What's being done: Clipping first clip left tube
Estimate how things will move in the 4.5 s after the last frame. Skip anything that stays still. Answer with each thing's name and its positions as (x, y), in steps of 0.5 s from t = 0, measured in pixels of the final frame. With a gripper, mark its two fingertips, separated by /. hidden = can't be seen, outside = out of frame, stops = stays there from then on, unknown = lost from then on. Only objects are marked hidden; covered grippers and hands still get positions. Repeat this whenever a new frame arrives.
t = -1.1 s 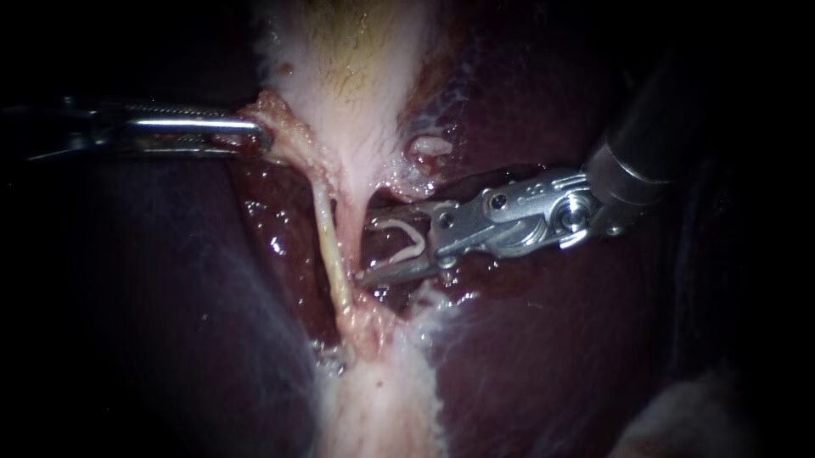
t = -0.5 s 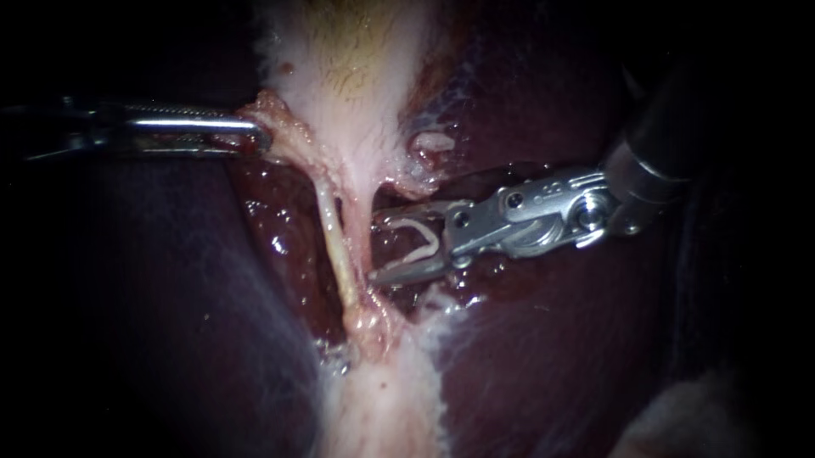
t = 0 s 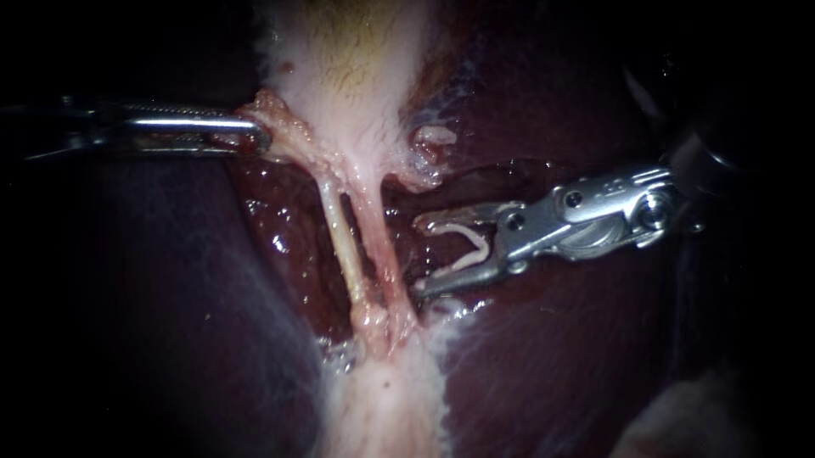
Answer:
white surgical clip: (456, 253) (445, 289) (404, 288) (404, 275) (384, 288) (364, 301) (351, 340) (341, 359) (340, 351) (333, 338)
pale yellow tube: (343, 244) (343, 244) (343, 244) (343, 244) (343, 244) (343, 244) (335, 261) (330, 274) (331, 269) (333, 263)
right gripper: (415, 223)/(413, 291) (398, 264)/(402, 335) (361, 261)/(361, 327) (368, 250)/(361, 312) (353, 265)/(343, 324) (338, 279)/(324, 337) (313, 316)/(312, 380) (295, 335)/(300, 403) (295, 334)/(299, 386) (290, 334)/(292, 355)

